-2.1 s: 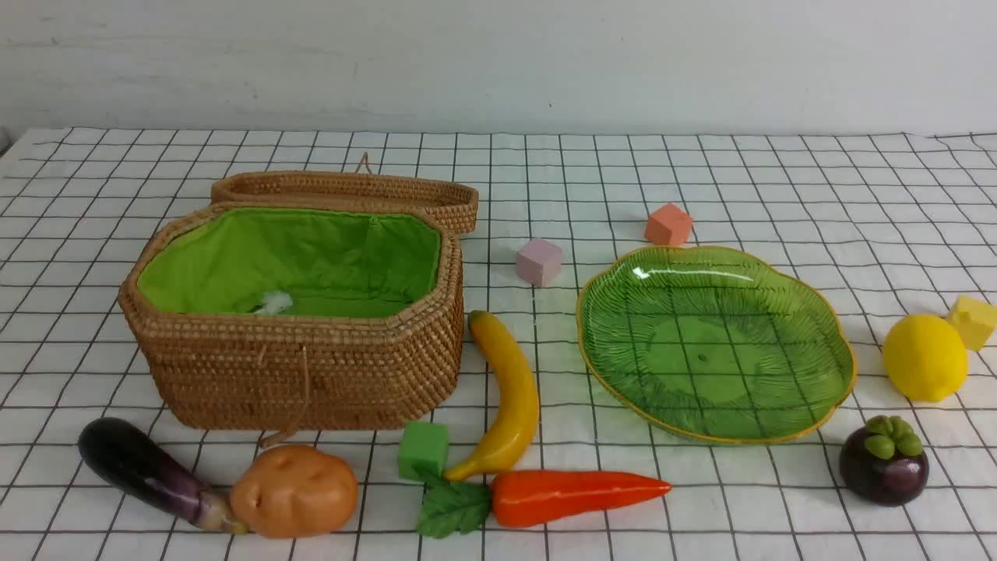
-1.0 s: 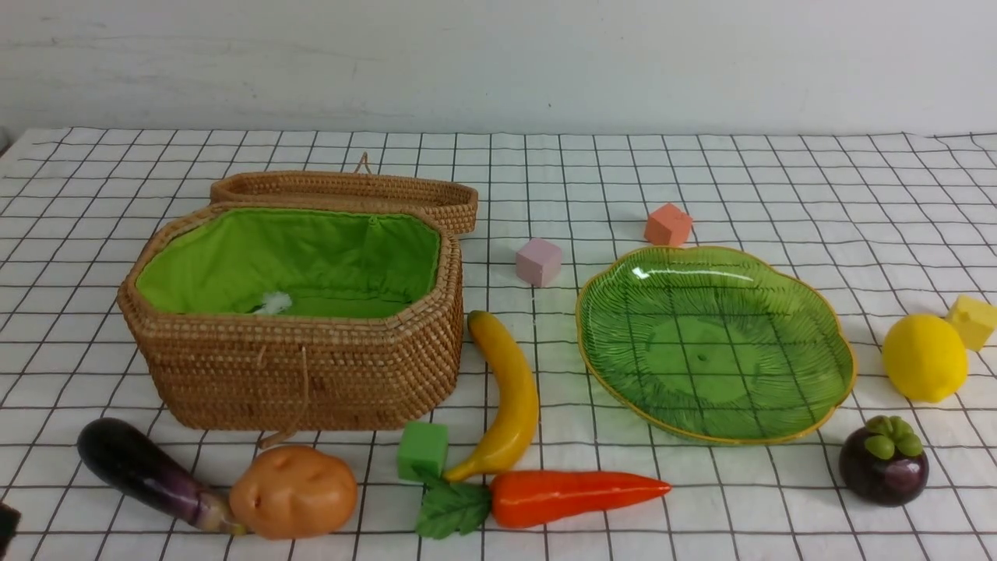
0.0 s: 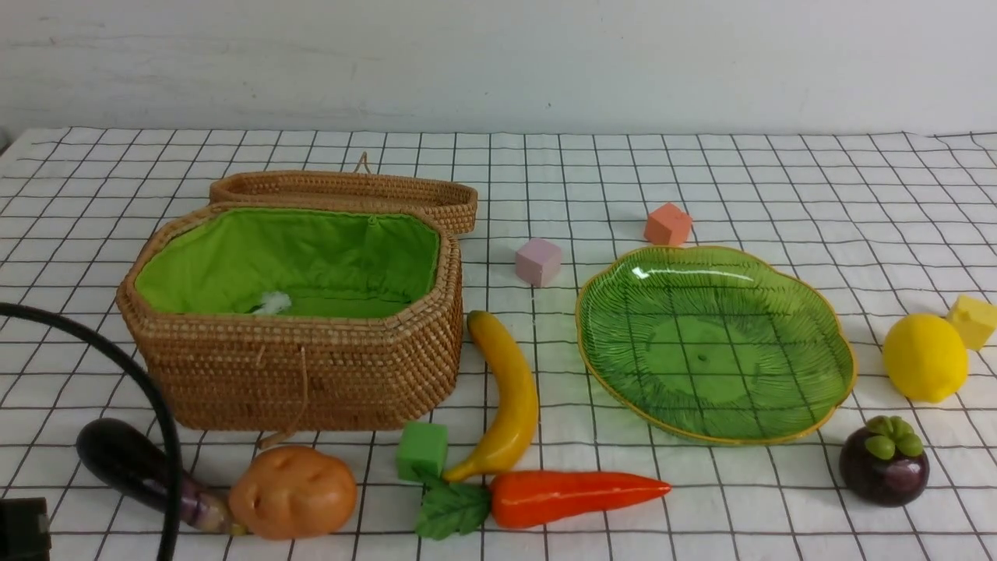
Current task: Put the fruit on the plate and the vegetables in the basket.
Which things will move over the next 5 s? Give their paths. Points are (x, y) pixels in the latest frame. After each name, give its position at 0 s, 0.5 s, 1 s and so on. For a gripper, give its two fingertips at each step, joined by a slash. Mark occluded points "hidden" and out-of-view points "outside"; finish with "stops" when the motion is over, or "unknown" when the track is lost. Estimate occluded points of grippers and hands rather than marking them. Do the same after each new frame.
purple eggplant: (154, 474) (154, 474) (154, 474) (154, 474) (154, 474) (143, 482) (108, 477) (84, 356) (268, 214) (318, 309) hidden
robot's left gripper: outside (86, 551)/(86, 551) (68, 472)/(68, 472) outside (120, 495)/(177, 470) (116, 496)/(185, 464) (98, 552)/(149, 530) (28, 370)/(85, 386) (256, 179)/(267, 224) (250, 165)/(269, 246) (278, 270)/(280, 271)

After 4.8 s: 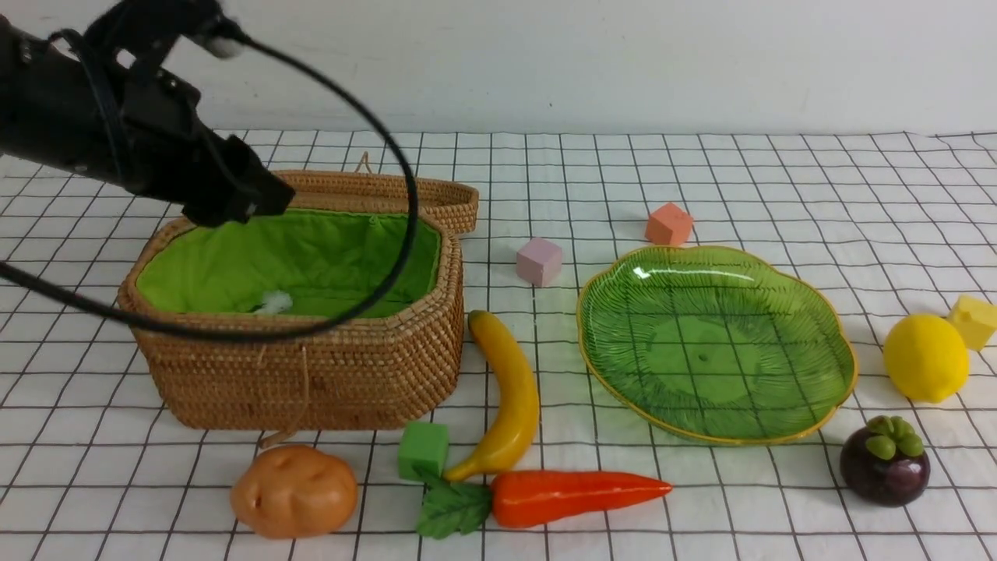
brown potato: (294, 492) (294, 492) (295, 491) (296, 491) (288, 531) (287, 539) (277, 553) (281, 344) (279, 201) hidden hidden
robot's left gripper: (249, 173)/(290, 206) (257, 543)/(257, 546) (305, 437)/(322, 535) (319, 454)/(316, 531) (312, 511)/outside (312, 506)/outside (318, 541)/outside (298, 362)/(322, 439) (306, 176)/(335, 259) (337, 205)/(376, 250) (523, 528)/(530, 542)
robot's right gripper: outside outside outside outside outside outside outside outside (995, 423)/outside (995, 438)/outside outside

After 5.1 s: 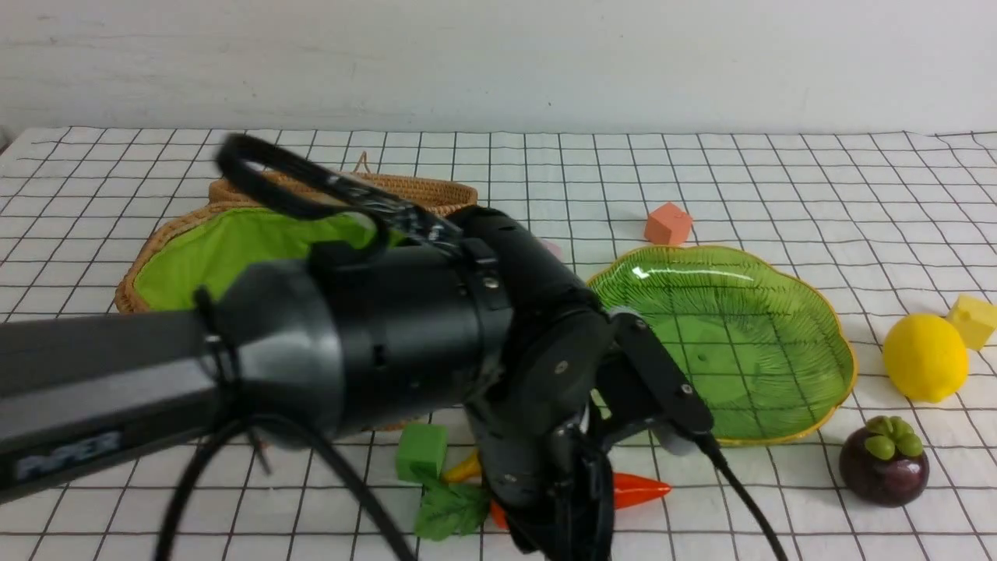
orange carrot with green leaves: (544, 499) (544, 499) (544, 508) (309, 266) hidden hidden hidden (319, 315) (319, 315) hidden (319, 315)
yellow banana: (508, 400) (508, 400) (508, 400) (508, 400) (508, 400) (508, 400) (508, 400) (512, 403) (522, 408) (655, 368) (731, 366)
robot's left gripper: (542, 512)/(556, 543) (573, 467)/(575, 532) (578, 491)/(582, 536) (318, 205)/(328, 248) (299, 163)/(325, 245) (539, 402)/(539, 402) (510, 427)/(558, 464) (501, 414)/(546, 455) (513, 436)/(548, 458) (692, 317)/(727, 351) (721, 378)/(744, 414)

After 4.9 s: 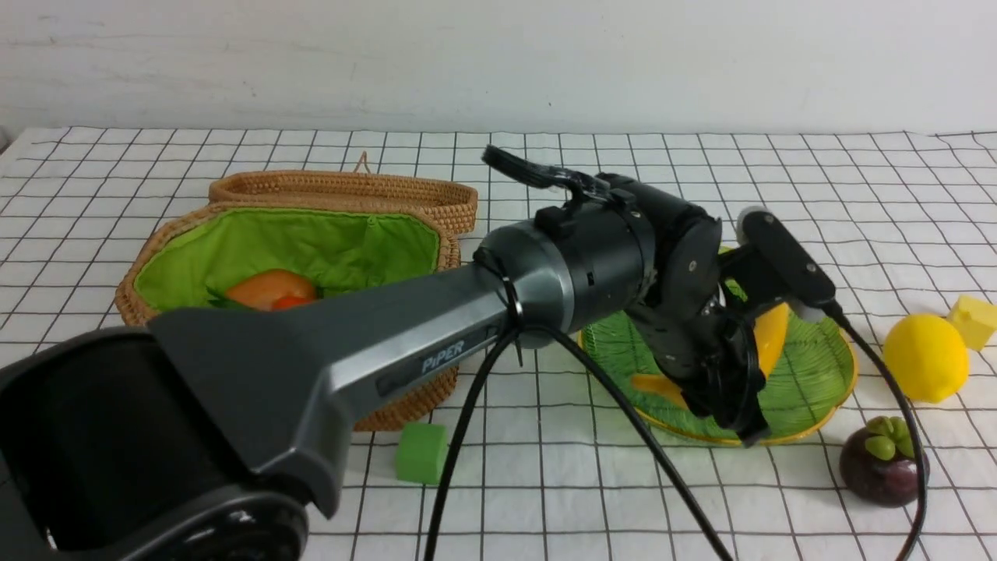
dark purple mangosteen: (885, 463) (885, 463) (885, 463) (885, 463) (885, 463) (905, 466) (782, 353) (663, 320) stops
yellow lemon: (925, 357) (925, 357) (925, 357) (925, 357) (925, 357) (925, 357) (925, 357) (925, 357) (926, 357) (931, 355) (938, 328)
robot's left gripper: (721, 376)/(743, 410) (715, 315)/(768, 384) (545, 142)/(545, 142) (302, 485)/(302, 485) (275, 412)/(275, 412) (274, 426)/(274, 426) (272, 412)/(272, 412) (278, 450)/(278, 450) (279, 442)/(279, 442) (282, 427)/(282, 427) (280, 437)/(280, 437)
robot's right gripper: outside outside (982, 387)/outside (918, 423)/(966, 424) (845, 452)/(922, 448) (837, 484)/(900, 478) (725, 302)/(787, 302) (633, 302)/(696, 294) (904, 312)/(988, 325) (882, 363)/(963, 380) (883, 385)/(952, 398)

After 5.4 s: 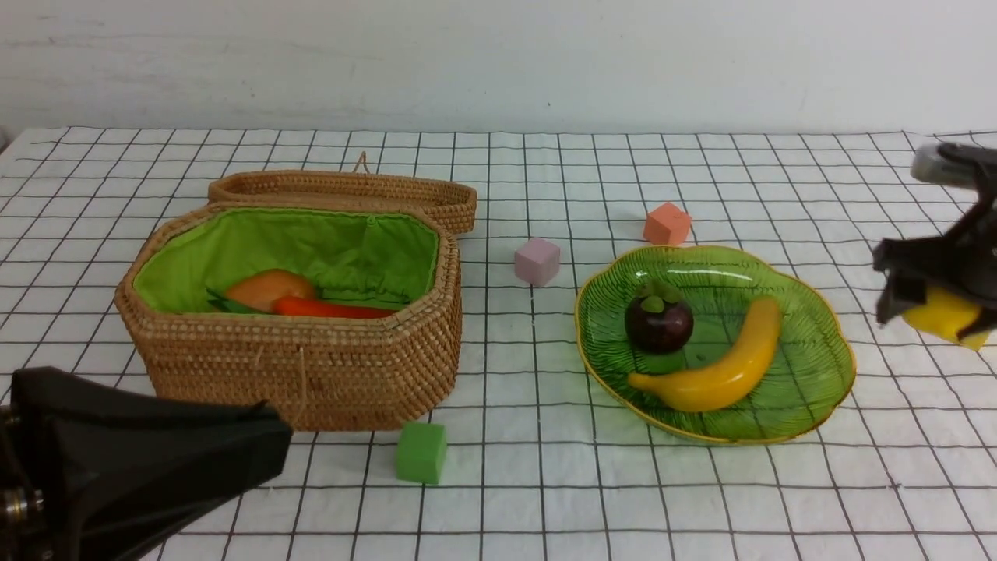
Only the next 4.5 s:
yellow lemon: (944, 307) (792, 301) (718, 293) (709, 284) stops
robot's left gripper: (273, 440)/(273, 440) (263, 438)/(263, 438) (211, 432)/(211, 432) outside outside outside outside outside outside outside
robot's right gripper: (868, 315)/(940, 326) (707, 311)/(773, 312) (806, 253)/(867, 250) outside outside outside outside stops

